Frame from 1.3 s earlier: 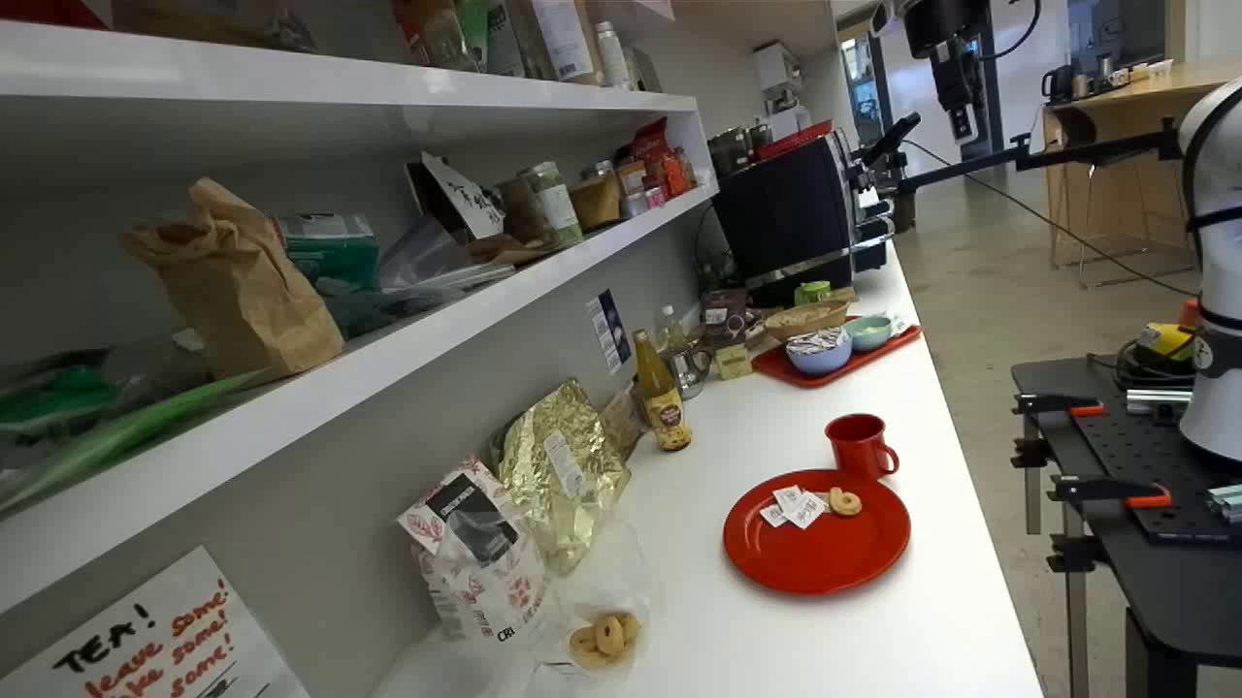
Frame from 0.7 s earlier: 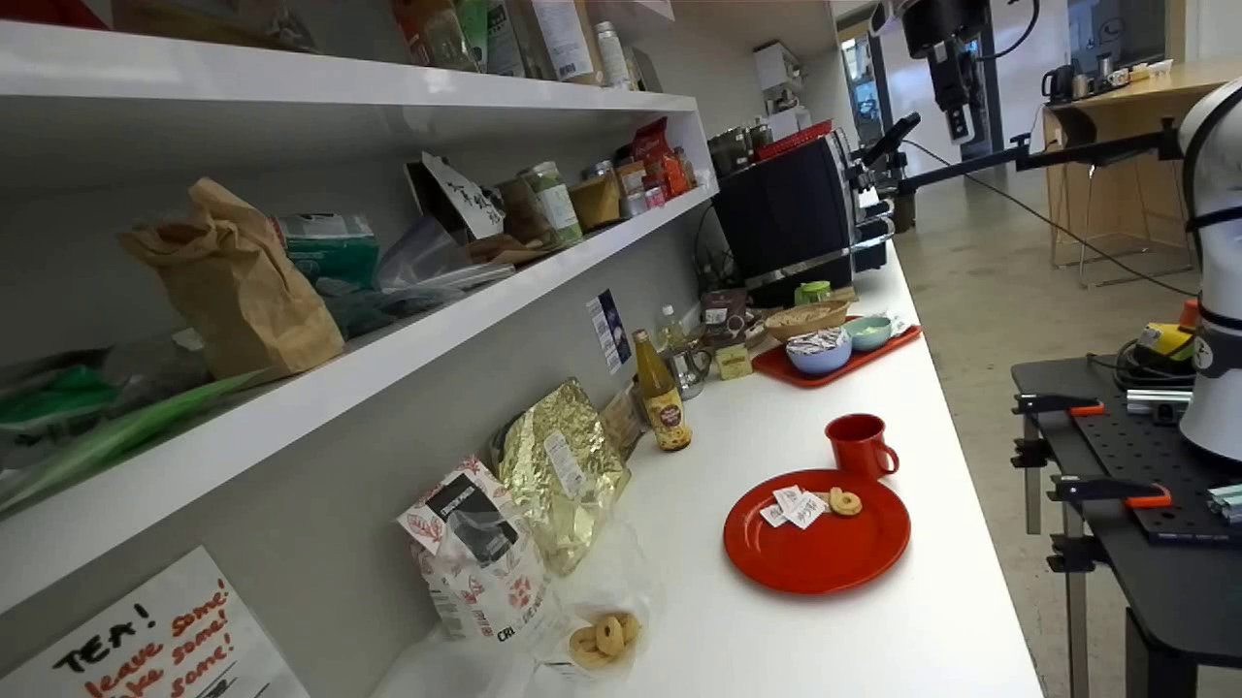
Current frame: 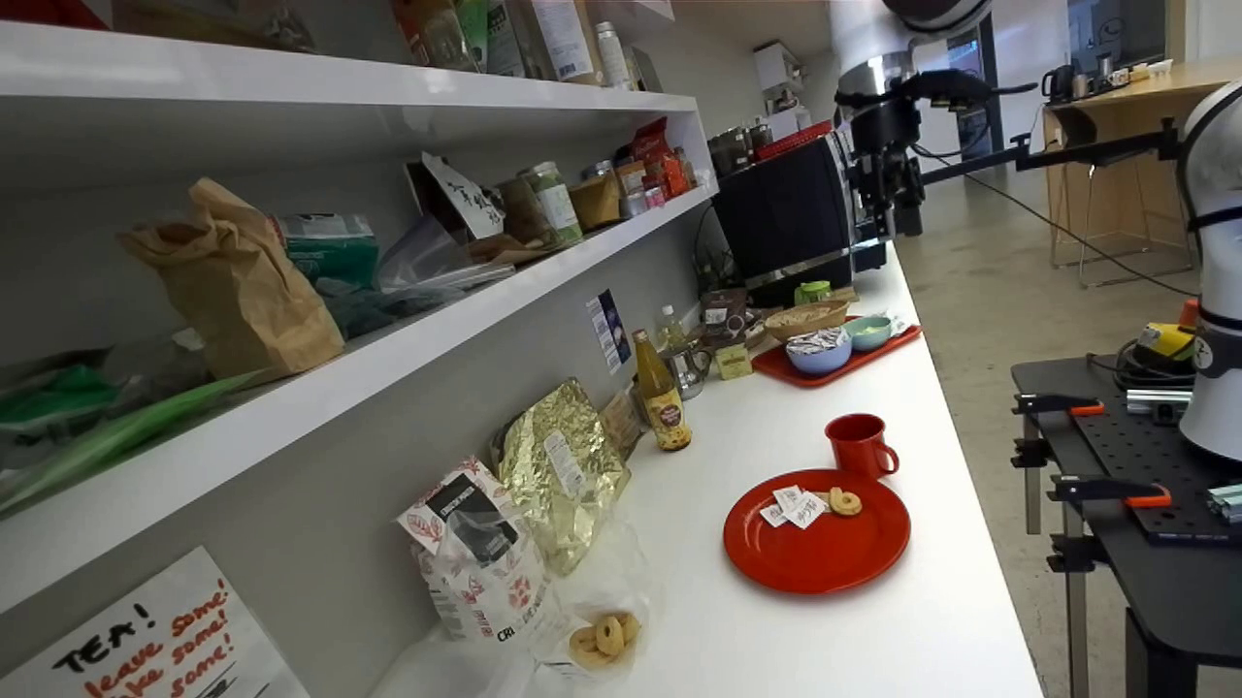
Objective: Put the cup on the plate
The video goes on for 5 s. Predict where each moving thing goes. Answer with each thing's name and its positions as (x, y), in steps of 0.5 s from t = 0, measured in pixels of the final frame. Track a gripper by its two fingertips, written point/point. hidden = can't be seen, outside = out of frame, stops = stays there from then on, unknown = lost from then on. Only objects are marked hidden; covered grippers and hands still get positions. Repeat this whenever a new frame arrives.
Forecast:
gripper: (911, 234)/(887, 240) (943, 312)/(921, 330) (905, 335)/(883, 359) (885, 335)/(861, 364) (877, 349)/(848, 380) (869, 366)/(839, 395) (874, 383)/(842, 413) (881, 397)/(848, 426) (888, 407)/(860, 434) (882, 423)/(873, 432) (870, 427)/(868, 429)

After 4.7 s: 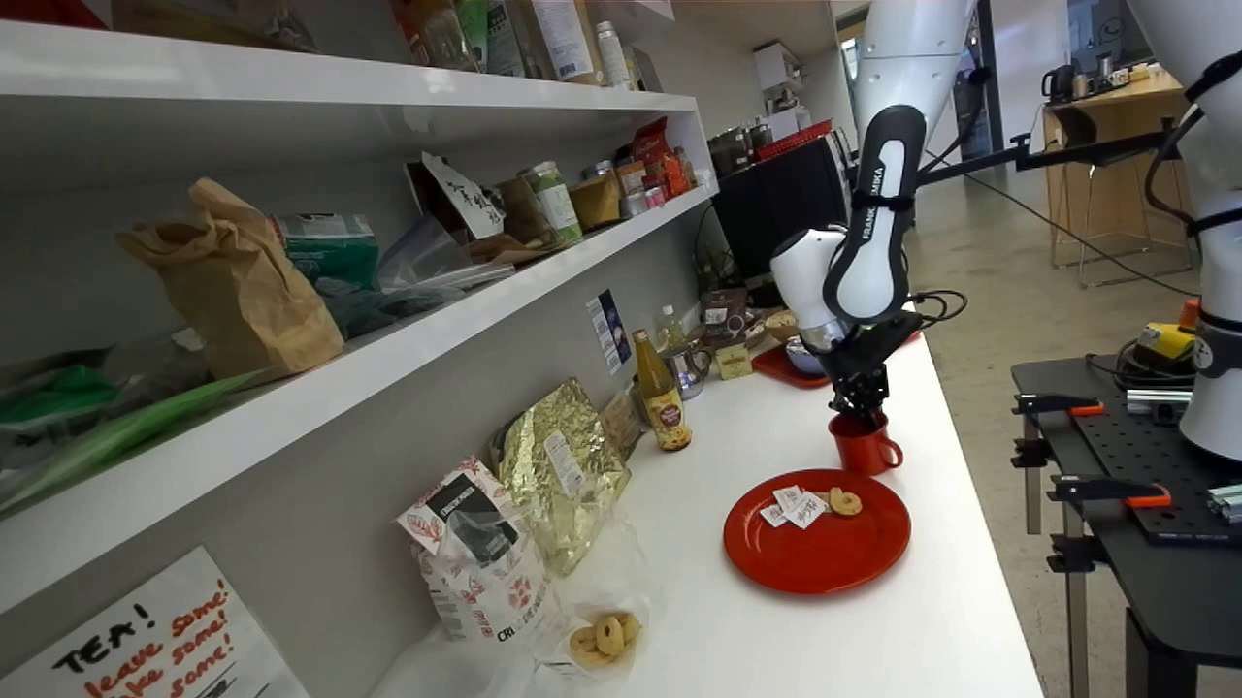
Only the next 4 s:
red mug: (864, 442) (836, 436) (794, 427) (789, 447) (802, 486) (810, 496) (815, 504) (816, 515) (817, 521)
gripper: (878, 426)/(875, 429) (859, 425)/(857, 427) (802, 407)/(800, 409) (799, 431)/(797, 433) (812, 468)/(810, 471) (839, 488)/(838, 491) (822, 480)/(821, 483) (824, 490)/(823, 493) (825, 496)/(823, 500)

